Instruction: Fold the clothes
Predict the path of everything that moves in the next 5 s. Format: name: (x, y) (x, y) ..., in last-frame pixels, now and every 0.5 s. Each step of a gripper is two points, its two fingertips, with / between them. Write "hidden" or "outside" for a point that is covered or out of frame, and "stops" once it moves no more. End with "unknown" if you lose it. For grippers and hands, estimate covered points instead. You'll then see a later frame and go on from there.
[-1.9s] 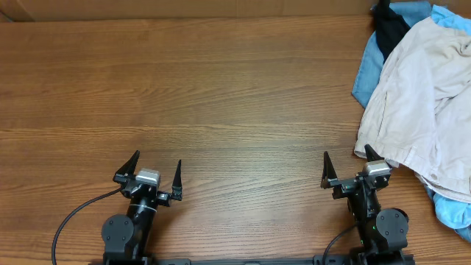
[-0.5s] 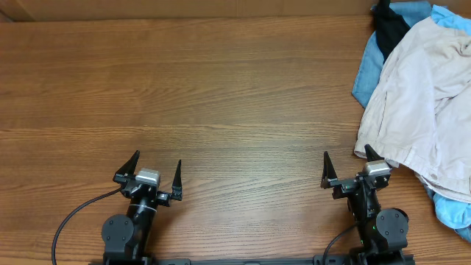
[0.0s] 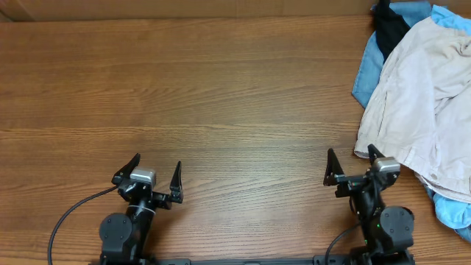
beige shorts: (427, 109) (427, 109) (427, 109) (427, 109) (427, 109) (427, 109) (428, 93) (386, 91) (344, 102) (310, 99) (289, 97)
robot's left gripper: (140, 155)/(178, 162) (136, 144)/(176, 149) (146, 147)/(183, 149) (146, 143)/(183, 146) (146, 144)/(183, 146) (146, 143)/(183, 146) (146, 143)/(183, 145) (146, 143)/(183, 145) (147, 143)/(184, 145) (147, 143)/(184, 145) (157, 117)/(191, 119)
robot's right gripper: (330, 150)/(368, 146) (331, 133)/(371, 133) (339, 130)/(375, 141) (350, 138)/(380, 151) (357, 146)/(374, 152) (366, 148)/(367, 148) (366, 100)/(367, 100) (288, 89)/(289, 89) (233, 89)/(234, 88) (185, 80)/(217, 68) (307, 62)/(348, 66)

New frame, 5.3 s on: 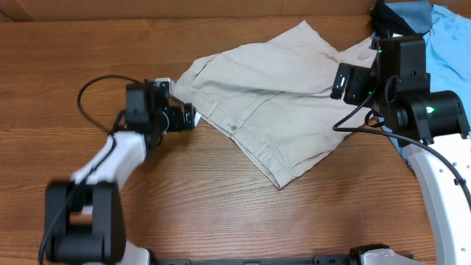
beige shorts: (289, 97) (289, 97) (285, 95) (246, 85) (222, 78) (222, 78) (222, 78) (219, 87) (209, 104) (200, 107) (200, 107)
robot's left gripper: (164, 111)/(194, 109) (161, 86)/(188, 83) (181, 88)/(181, 88) (101, 35)/(123, 28) (136, 92)/(166, 78) (184, 135)/(210, 125) (176, 151)/(205, 143) (189, 153)/(190, 153) (129, 167)/(136, 165) (122, 168)/(134, 165) (122, 168)/(134, 165)
robot's right gripper: (336, 78)/(379, 86) (336, 84)/(379, 91) (336, 84)/(379, 91) (336, 83)/(379, 91) (336, 83)/(379, 91) (337, 85)/(380, 92) (338, 86)/(381, 93) (338, 86)/(381, 93) (322, 99)/(361, 105) (294, 139)/(324, 142) (288, 118)/(306, 118)

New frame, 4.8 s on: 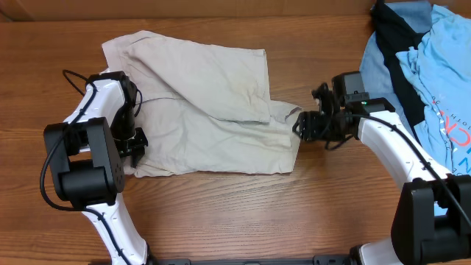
beige shorts: (200, 107) (200, 107) (200, 107) (200, 107) (201, 107) (208, 105) (211, 104) stops
robot's right gripper: (293, 131)/(314, 133) (266, 112)/(287, 108) (257, 99)/(281, 95) (255, 91)/(273, 88) (256, 88)/(256, 88) (291, 35)/(307, 36) (299, 70)/(331, 74) (294, 103)/(326, 111) (277, 116)/(301, 125) (291, 114)/(291, 114) (311, 110)/(313, 111)

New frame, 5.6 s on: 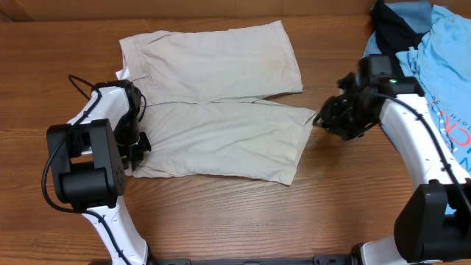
beige shorts: (212, 102) (212, 102) (212, 102) (212, 102) (212, 102) (213, 104) (216, 111) (216, 116) (213, 116) (210, 114) (206, 113)
robot's left gripper: (128, 170)/(133, 169) (128, 171)/(133, 169) (128, 171)/(133, 169) (128, 171)/(133, 169) (128, 171)/(133, 169) (128, 171)/(133, 169) (131, 179)/(136, 178) (125, 185)/(134, 182) (117, 189)/(124, 186) (114, 179)/(115, 178) (102, 169)/(106, 167)
robot's right gripper: (313, 124)/(325, 129) (294, 167)/(306, 170) (286, 171)/(296, 175) (288, 172)/(299, 175) (285, 175)/(294, 178) (296, 180)/(296, 180) (309, 186)/(309, 187) (310, 197)/(310, 197) (309, 194)/(309, 194) (310, 185)/(310, 185) (317, 170)/(317, 170)

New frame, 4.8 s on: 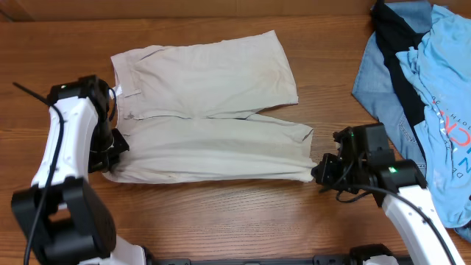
beige shorts: (208, 113) (205, 118) (204, 127) (204, 127) (204, 127) (204, 128) (204, 129) (205, 130) (201, 139) (209, 124) (209, 118)
robot's left gripper: (108, 172)/(108, 172) (95, 173)/(102, 168) (94, 179)/(110, 169) (146, 209)/(159, 193) (141, 231)/(153, 206) (133, 232)/(144, 207) (137, 219)/(142, 207) (135, 217)/(135, 217) (123, 217)/(123, 216) (110, 191)/(110, 191) (103, 144)/(103, 144)
robot's right gripper: (313, 174)/(314, 174) (319, 167)/(320, 167) (320, 168)/(321, 168) (322, 168)/(322, 168) (324, 169)/(325, 169) (324, 171)/(324, 171) (324, 171)/(324, 171) (324, 173)/(325, 173) (330, 170)/(330, 170) (330, 112)/(330, 112) (306, 64)/(306, 64)

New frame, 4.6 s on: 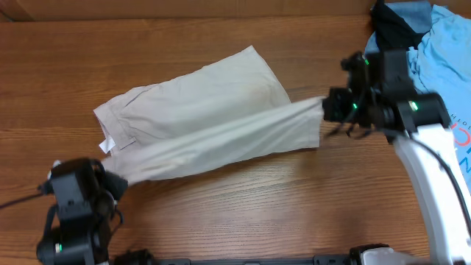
beige shorts: (211, 121) (208, 118) (202, 112) (198, 109) (193, 112) (192, 111) (192, 111) (190, 112) (188, 112) stops
robot's left gripper: (107, 181)/(107, 181) (102, 137)/(102, 137) (92, 126)/(92, 126) (91, 119)/(91, 118) (78, 129)/(91, 101) (77, 133)/(95, 104) (103, 100)/(105, 99) (106, 109)/(110, 106) (102, 120)/(110, 113) stops
robot's right gripper: (324, 103)/(324, 103) (302, 57)/(302, 57) (279, 46)/(279, 46) (270, 40)/(270, 40) (252, 42)/(275, 38) (255, 58)/(284, 54) (289, 62)/(321, 63) (289, 68)/(322, 68) (289, 74)/(321, 75) (273, 100)/(300, 102) (262, 105)/(285, 112)

